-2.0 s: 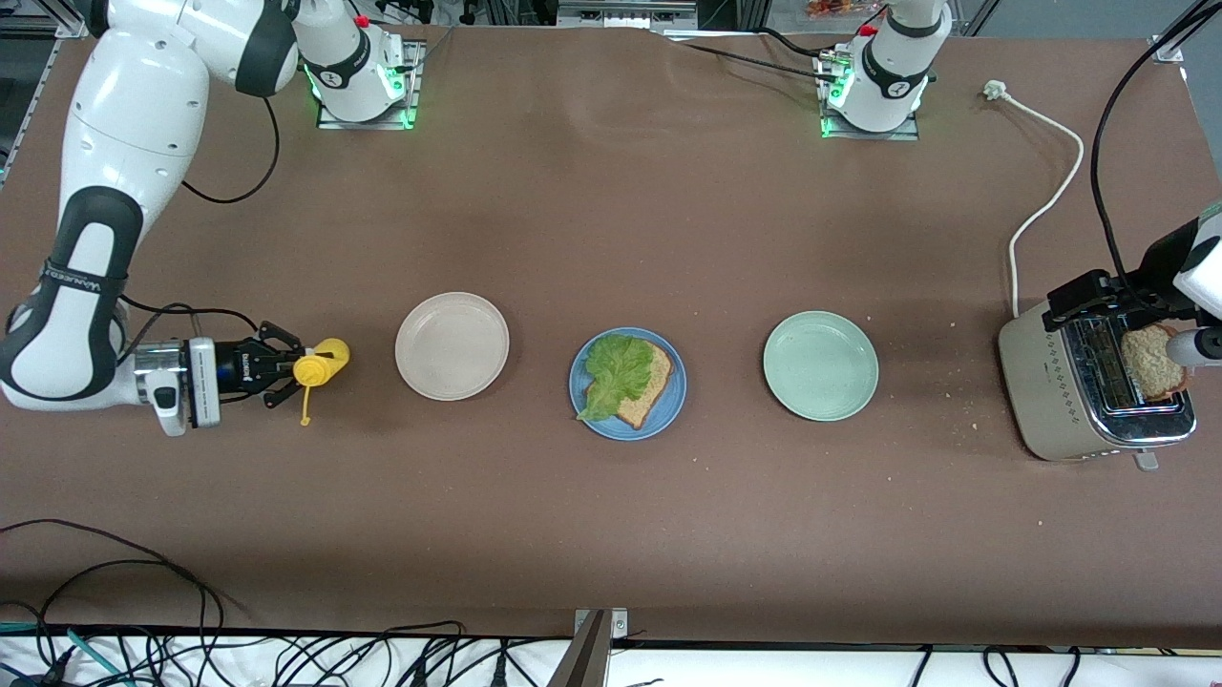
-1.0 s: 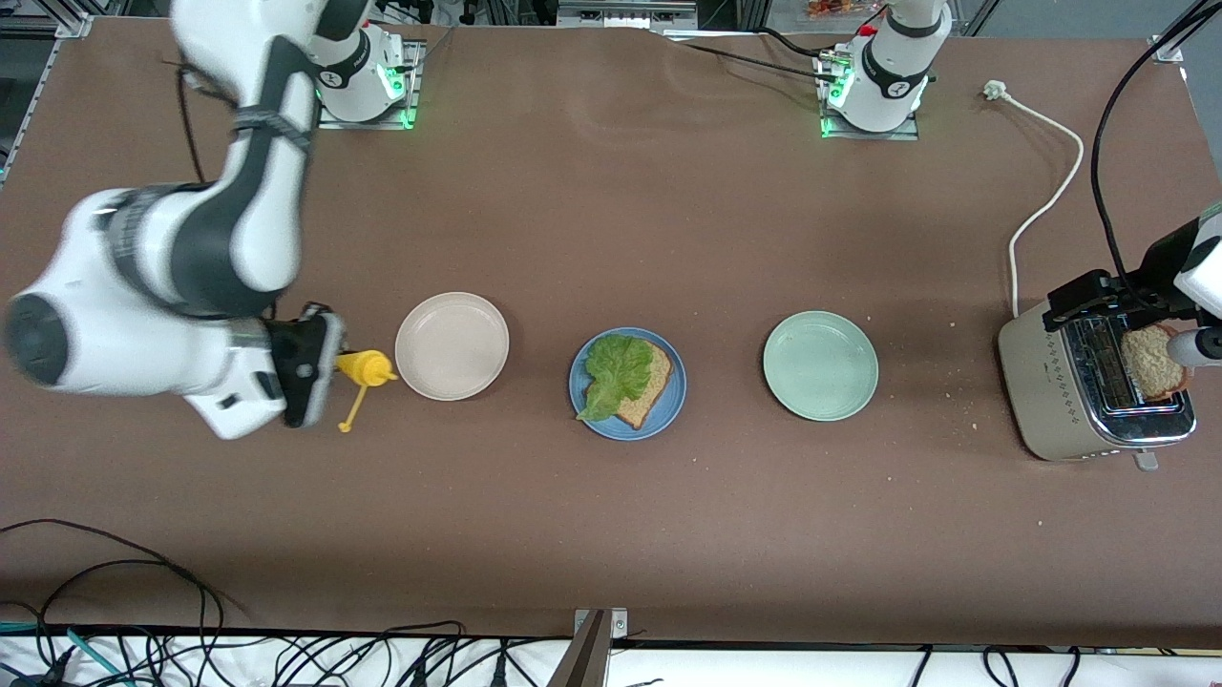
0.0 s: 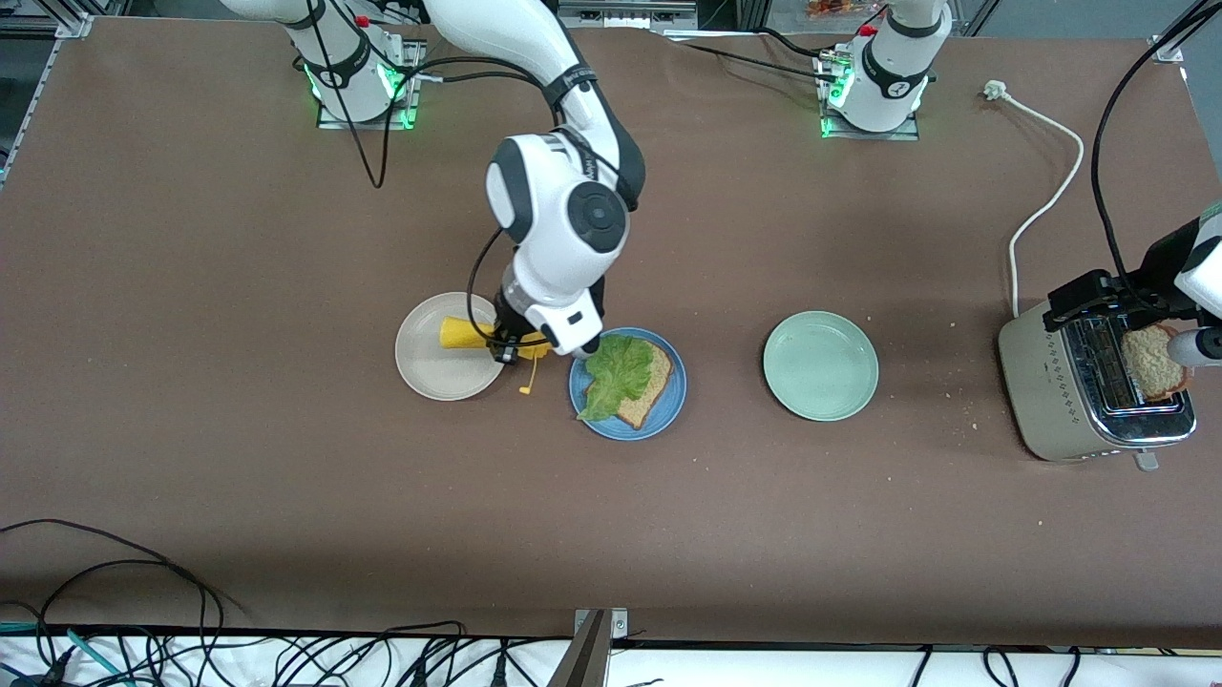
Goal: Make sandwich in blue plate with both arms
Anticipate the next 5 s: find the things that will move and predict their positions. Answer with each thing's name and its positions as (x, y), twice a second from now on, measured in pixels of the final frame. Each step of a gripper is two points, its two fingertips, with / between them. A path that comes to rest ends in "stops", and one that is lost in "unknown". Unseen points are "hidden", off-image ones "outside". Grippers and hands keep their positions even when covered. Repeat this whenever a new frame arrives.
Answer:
yellow mustard bottle: (491, 338) (503, 335) (486, 338) (446, 350) (370, 348) (335, 339) (327, 332) (337, 333) (346, 336) stops
robot's left gripper: (1049, 322)/(1128, 321) (1049, 322)/(1128, 321) (1049, 322)/(1128, 321) (1050, 323)/(1129, 321) (1051, 323)/(1129, 321) (1053, 323)/(1132, 322) (1087, 335)/(1161, 328) (1136, 343)/(1208, 331) (1183, 327)/outside (1164, 335)/(1220, 330) (1150, 350)/(1202, 345)
robot's right gripper: (492, 345)/(493, 339) (498, 345)/(500, 337) (497, 342)/(499, 334) (440, 348)/(443, 339) (358, 351)/(359, 342) (333, 339)/(332, 330) (344, 334)/(342, 325) (347, 334)/(346, 327) (358, 338)/(358, 331) (359, 344)/(357, 324) (327, 364)/(326, 315)

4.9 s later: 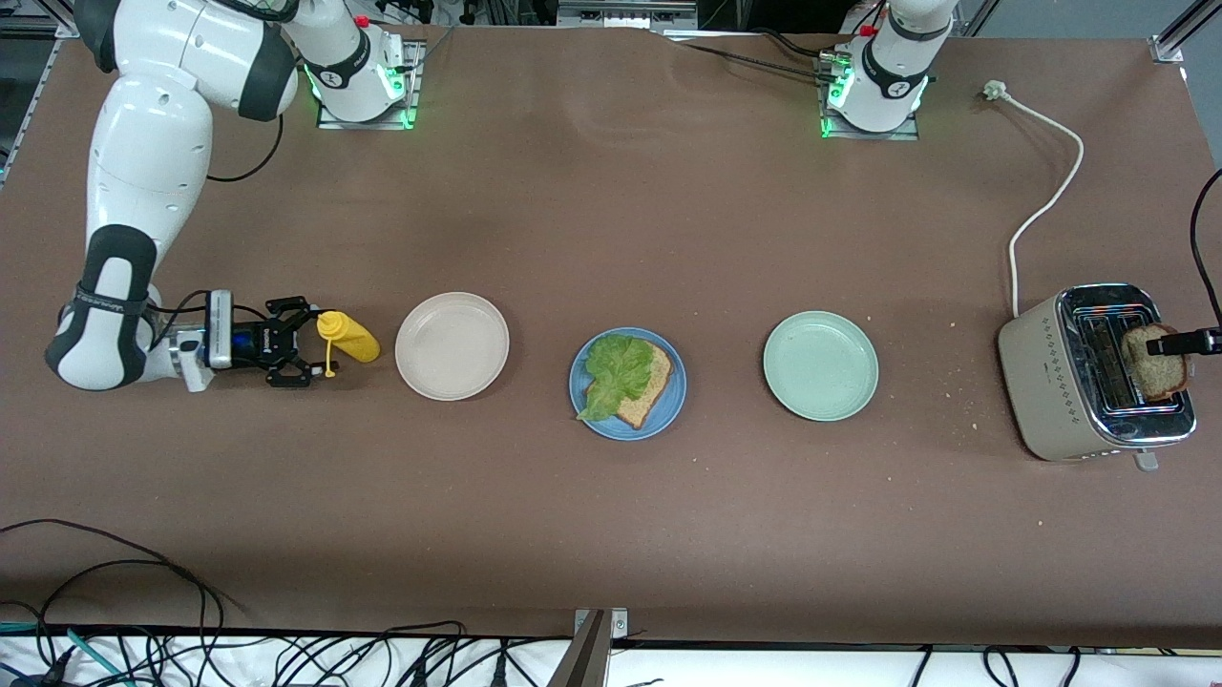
toasted bread slice: (1148, 363) (1148, 363) (1151, 363) (1171, 357) (1176, 314) (1064, 308) (939, 334) (807, 364) (684, 386) (628, 391) (619, 384)
robot's left gripper: (1153, 347)/(1207, 343) (1148, 351)/(1187, 348) (1161, 352)/(1169, 351) (1194, 343)/(1201, 343) (1209, 291)/(1215, 290) (1086, 288)/(1091, 286) (961, 310)/(965, 307) (812, 341)/(815, 338) (692, 363)/(695, 360) (630, 370)/(634, 367) (621, 364)/(624, 361)
robot's right gripper: (338, 361)/(336, 315) (272, 361)/(275, 308) (227, 369)/(228, 311) (206, 368)/(208, 308) (185, 358)/(198, 301) (146, 315)/(178, 273) (102, 239)/(166, 221) (96, 226)/(171, 225) stops

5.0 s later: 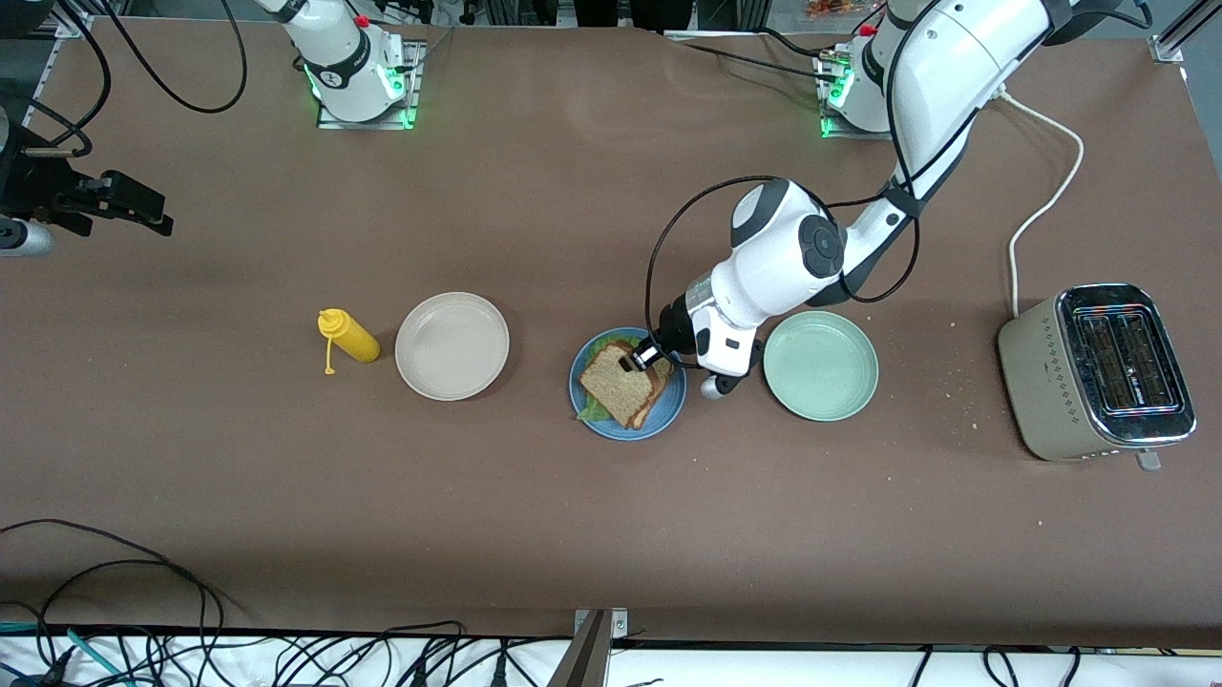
robot's left gripper: (621, 364)/(624, 361) (619, 367)/(622, 364) (620, 369)/(623, 367) (620, 368)/(624, 365) (632, 360)/(636, 357) (632, 363)/(648, 349) (631, 363)/(665, 334) (675, 357)/(713, 326) (769, 360)/(814, 331) (895, 350)/(951, 329) (978, 346)/(1044, 332)

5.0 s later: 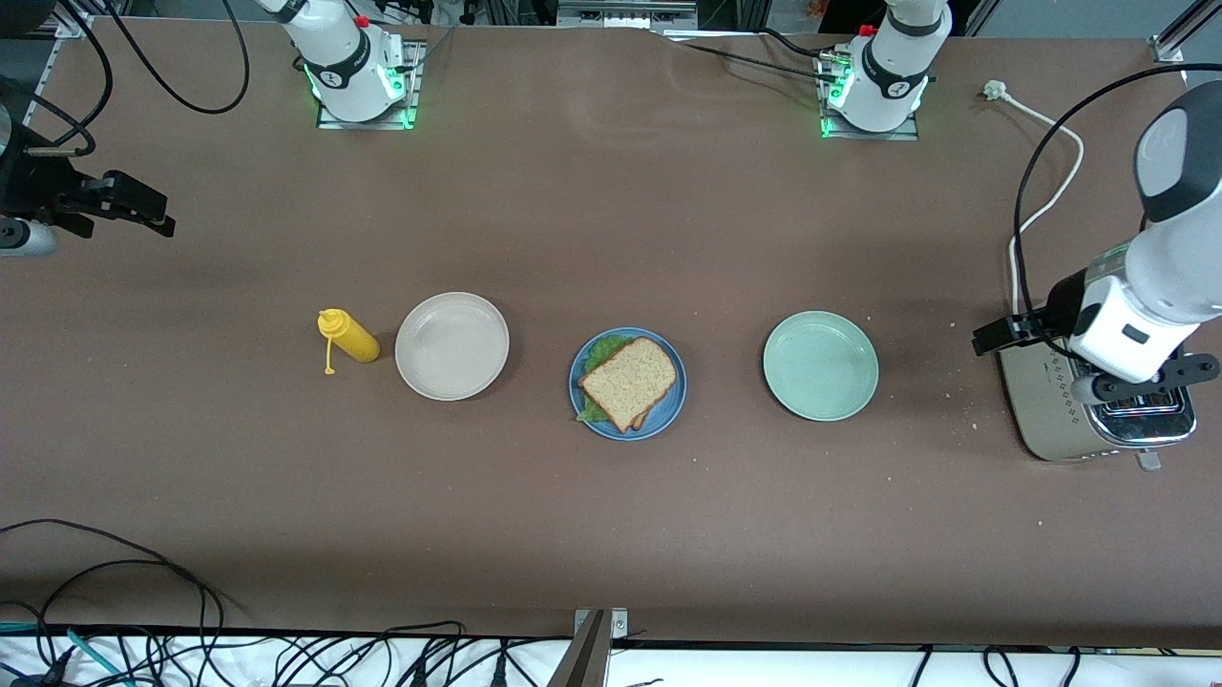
robot's left gripper: (977, 346)/(1044, 332) (1018, 341)/(1088, 332) (1022, 339)/(1093, 332) (1021, 339)/(1092, 331) (1021, 338)/(1092, 331) (1026, 339)/(1097, 331) (1026, 339)/(1097, 331) (1039, 330)/(1113, 324) (1029, 328)/(1105, 322) (1028, 302)/(1106, 295) (1022, 287)/(1096, 282)
robot's right gripper: (93, 231)/(168, 230) (93, 231)/(168, 230) (93, 231)/(168, 231) (93, 232)/(168, 231) (94, 231)/(170, 230) (91, 227)/(167, 226) (82, 208)/(159, 207) (91, 205)/(168, 203) (96, 205)/(173, 202) (88, 202)/(167, 200) (84, 201)/(163, 198)

